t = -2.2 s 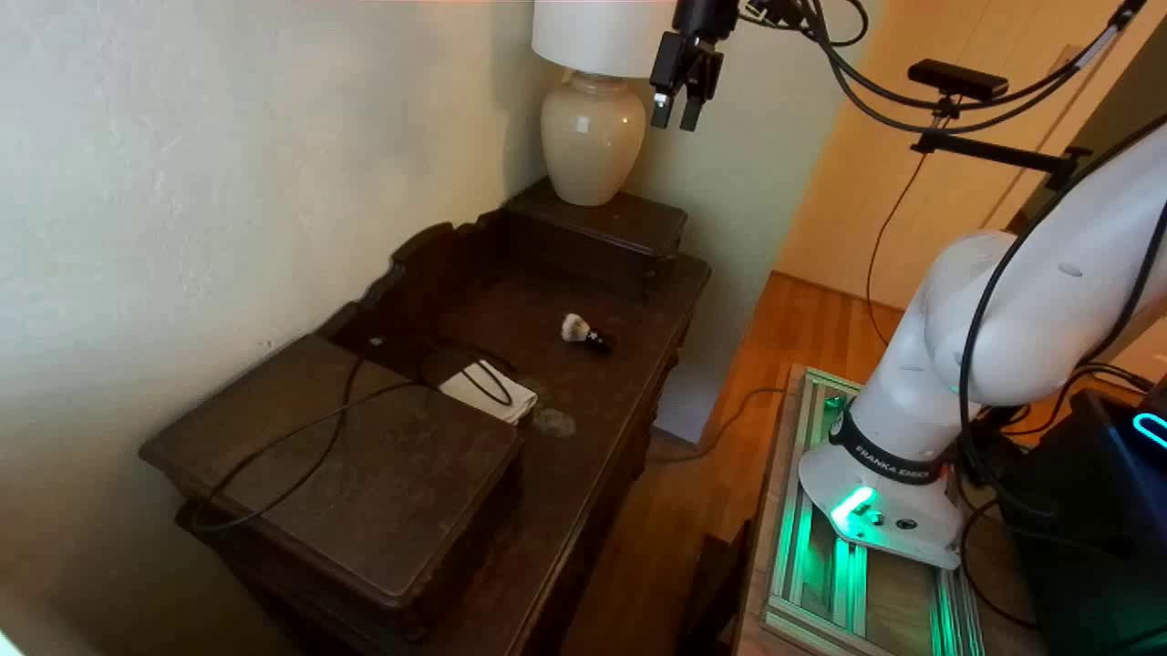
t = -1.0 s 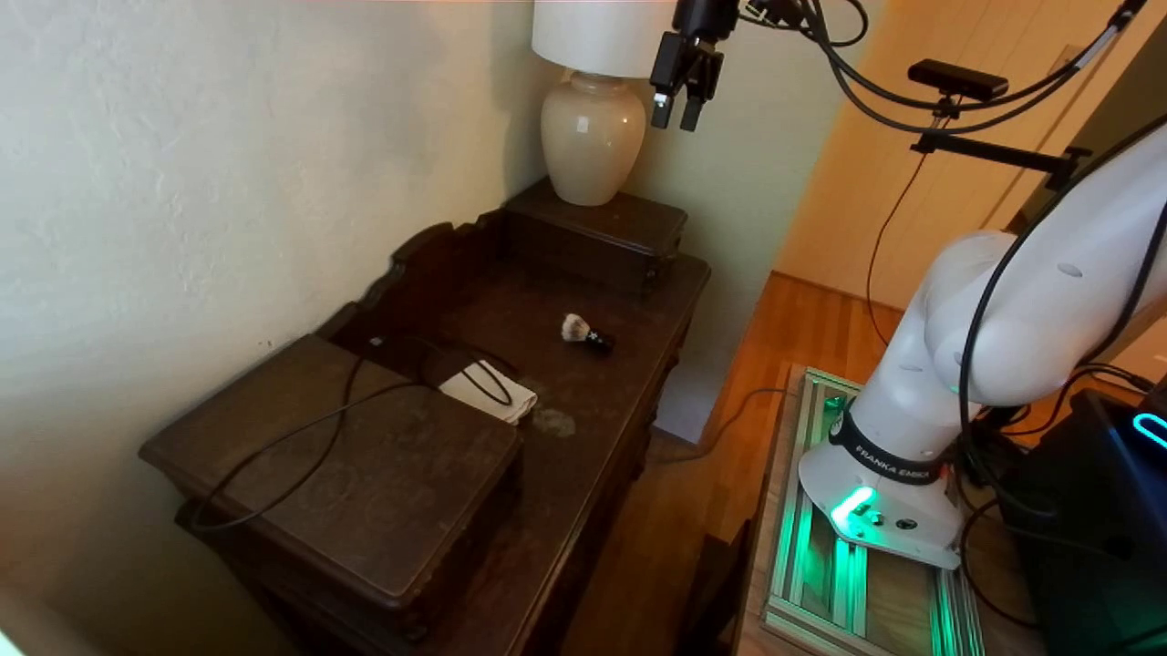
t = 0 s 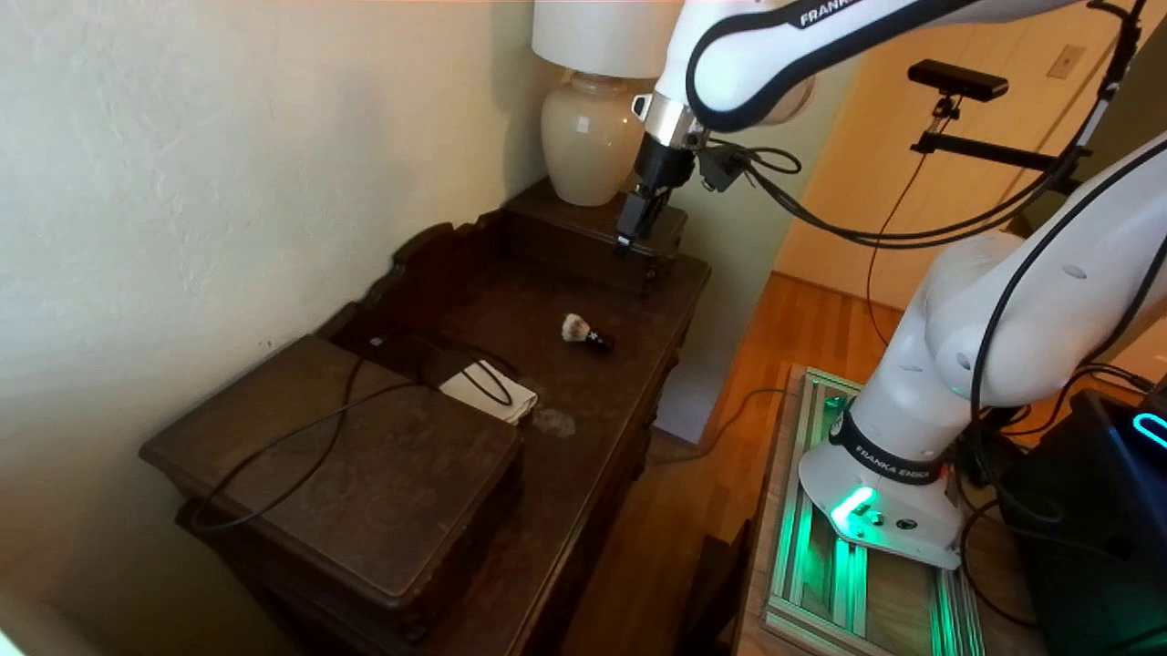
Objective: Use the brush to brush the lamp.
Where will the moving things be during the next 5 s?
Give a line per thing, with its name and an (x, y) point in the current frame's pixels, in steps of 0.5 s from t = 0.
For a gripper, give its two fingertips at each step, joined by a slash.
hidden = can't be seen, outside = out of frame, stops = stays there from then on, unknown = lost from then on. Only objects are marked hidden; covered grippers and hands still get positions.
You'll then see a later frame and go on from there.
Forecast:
shaving brush with black handle: (585, 333) (585, 333) (585, 333) (585, 333) (585, 333) (585, 333) (585, 333) (585, 333) (585, 333) (584, 331) (597, 297)
gripper: (641, 236)/(621, 254) (634, 258)/(614, 279) (632, 257)/(611, 278) (608, 278)/(587, 303) (609, 317)/(591, 345) (607, 332)/(589, 360) (618, 330)/(600, 357) (611, 337)/(594, 361) (606, 332)/(592, 351) (605, 341)/(596, 352) (611, 308)/(601, 318)

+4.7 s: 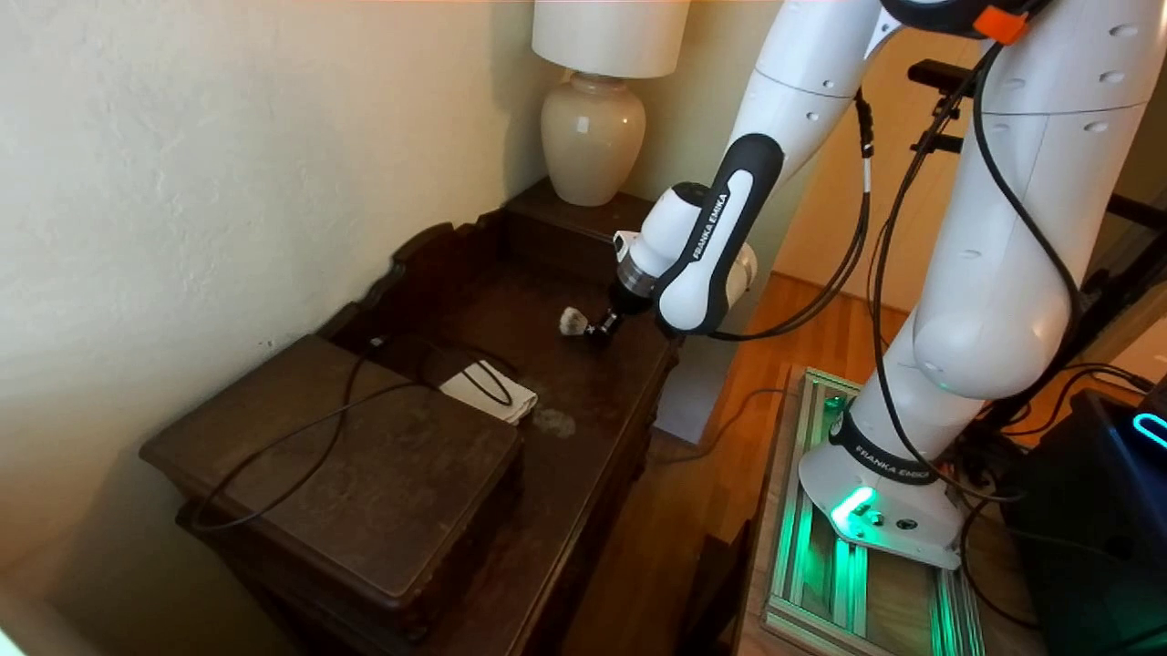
shaving brush with black handle: (583, 328) (604, 278) (638, 180) (637, 177) (631, 167) (626, 157) (628, 166) (631, 174) (630, 159) (618, 155) (612, 174)
gripper: (602, 335)/(594, 345) (628, 287)/(617, 296) (658, 192)/(643, 198) (656, 189)/(640, 193) (651, 179)/(634, 182) (642, 163)/(626, 166) (641, 187)/(625, 191) (648, 187)/(632, 190) (646, 168)/(630, 168) (634, 162)/(618, 162) (628, 181)/(612, 182)

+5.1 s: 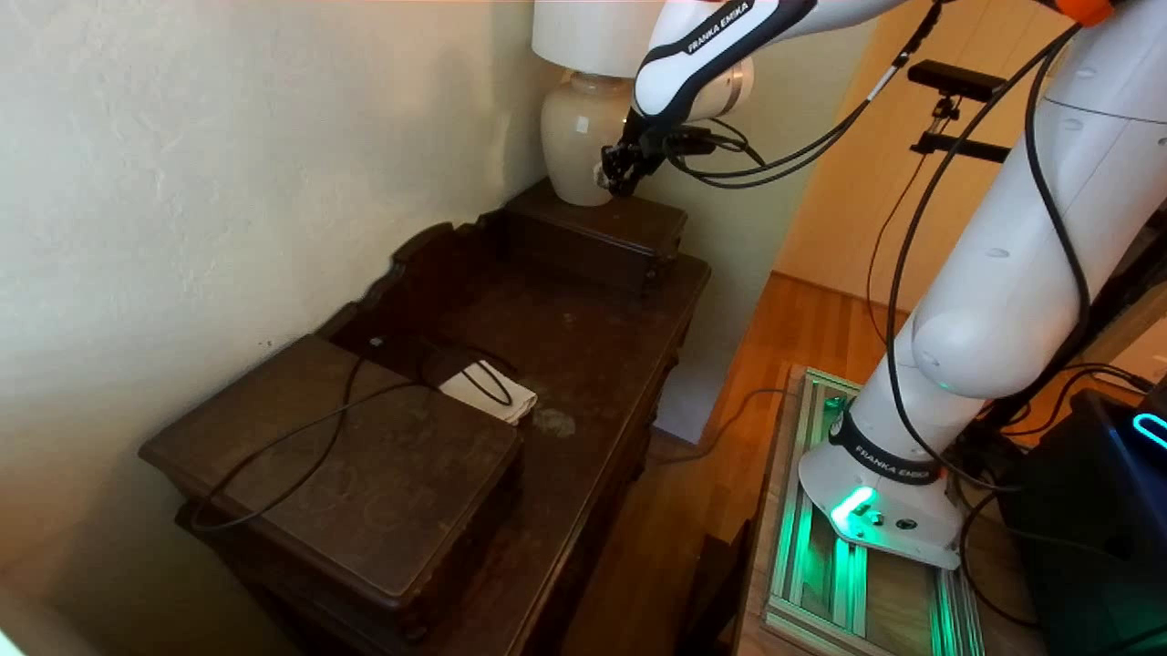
shaving brush with black handle: (611, 180) (615, 190) (619, 190) (625, 182) (624, 164) (623, 149) (609, 164) (611, 190) (619, 190) (632, 170) (646, 147)
gripper: (629, 189)/(613, 190) (628, 197)/(613, 199) (636, 201)/(621, 203) (643, 190)/(627, 191) (643, 174)/(628, 174) (638, 156)/(622, 155) (625, 172)/(609, 172) (627, 200)/(612, 201) (635, 197)/(620, 198) (650, 181)/(635, 182) (660, 153)/(645, 151)

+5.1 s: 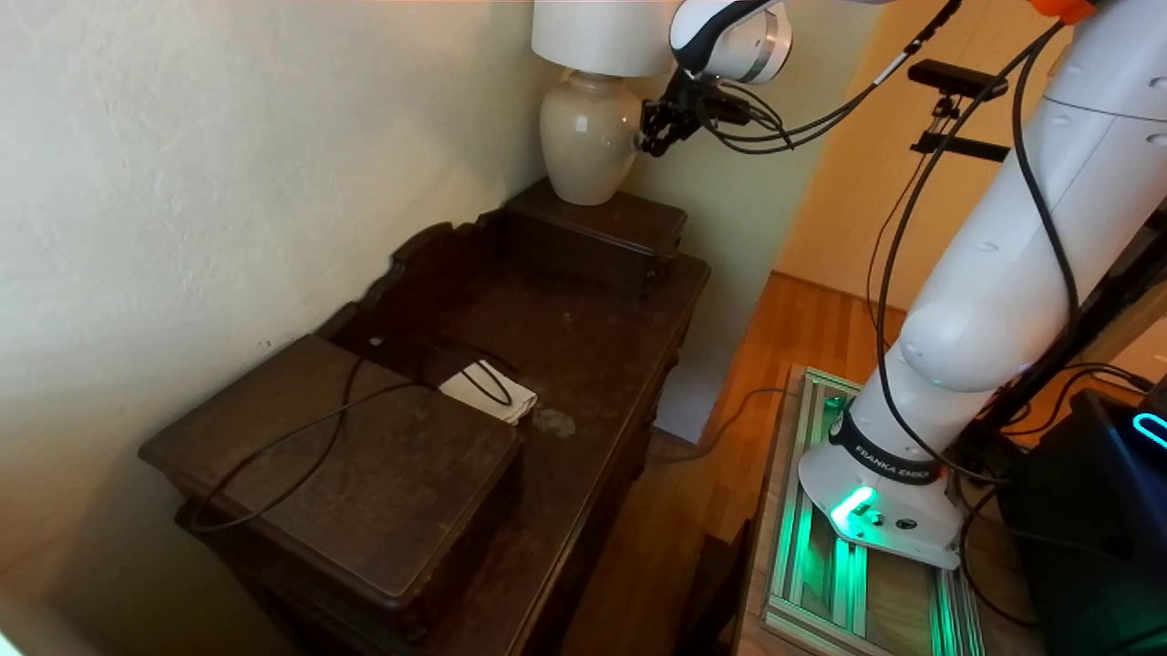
shaving brush with black handle: (647, 144) (640, 146) (632, 178) (634, 187) (641, 163) (643, 145) (634, 142) (631, 173) (610, 198) (574, 216) (552, 248)
gripper: (661, 150)/(646, 148) (656, 152)/(642, 150) (646, 186)/(632, 185) (649, 197)/(635, 196) (658, 169)/(645, 169) (664, 144)/(653, 144) (654, 151)/(643, 151) (647, 181)/(636, 183) (648, 201)/(637, 205) (606, 211)/(596, 220) (572, 254)/(563, 265)

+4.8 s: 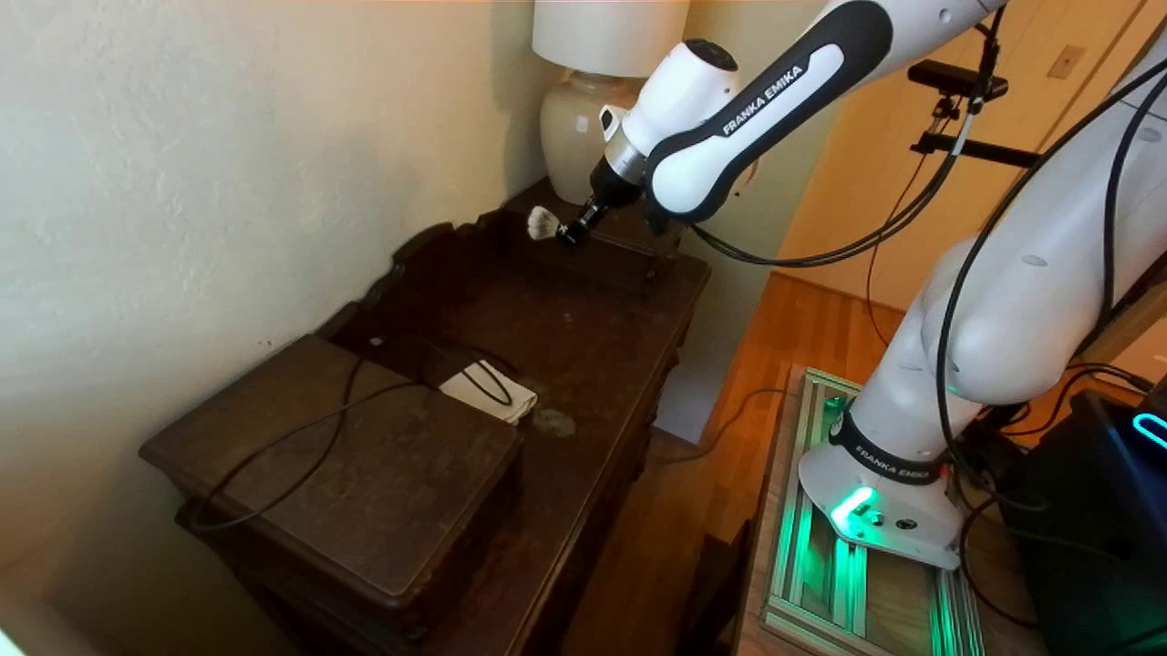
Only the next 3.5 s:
shaving brush with black handle: (552, 228) (551, 276) (558, 286) (559, 298) (556, 321) stops
gripper: (576, 233)/(567, 244) (573, 280)/(564, 291) (579, 288)/(570, 299) (579, 298)/(571, 310) (573, 324)/(565, 336) (577, 304)/(561, 327) (602, 305)/(586, 334) (612, 273)/(595, 298)

